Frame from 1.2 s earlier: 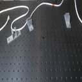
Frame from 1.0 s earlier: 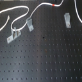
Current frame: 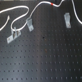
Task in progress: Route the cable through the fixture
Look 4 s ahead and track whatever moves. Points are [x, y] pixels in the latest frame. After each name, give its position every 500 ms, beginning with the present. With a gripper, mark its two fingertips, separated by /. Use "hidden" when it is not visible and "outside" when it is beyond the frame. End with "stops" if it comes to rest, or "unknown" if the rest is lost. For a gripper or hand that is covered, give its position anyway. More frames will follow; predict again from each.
robot gripper: outside [69, 1]/[69, 0] [68, 4]/[68, 2] [65, 7]/[65, 5] [63, 9]/[63, 7] [63, 11]/[63, 9] [63, 14]/[63, 12] [62, 16]/[62, 14] [61, 16]/[61, 14]

